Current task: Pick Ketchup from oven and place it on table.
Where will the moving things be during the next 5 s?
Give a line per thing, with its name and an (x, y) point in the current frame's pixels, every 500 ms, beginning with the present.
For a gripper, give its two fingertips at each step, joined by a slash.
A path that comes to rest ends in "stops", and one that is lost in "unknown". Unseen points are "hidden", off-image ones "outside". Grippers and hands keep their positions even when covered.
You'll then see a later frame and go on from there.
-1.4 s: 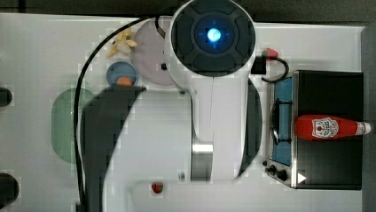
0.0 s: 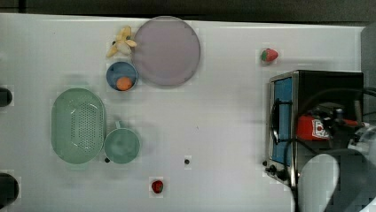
red ketchup bottle: (330, 127) (330, 127) (330, 127) (330, 127) (334, 125) (345, 120) (314, 89) hidden hidden (219, 108) (219, 111)
gripper: (324, 154)/(317, 118) (350, 147)/(348, 113) (333, 149)/(334, 119) (325, 143)/(325, 116) (329, 143)/(330, 120) (342, 141)/(339, 115) (293, 99)/(280, 71) (205, 95)/(187, 76) (196, 124)/(181, 109) (211, 126)/(199, 111) (209, 136)/(193, 118)

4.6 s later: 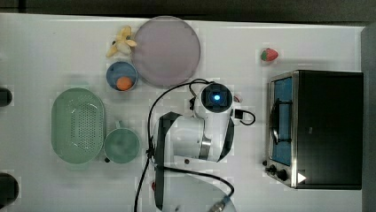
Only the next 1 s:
gripper: (211, 129)/(199, 113) (206, 135)/(190, 117) (208, 92)/(185, 66)

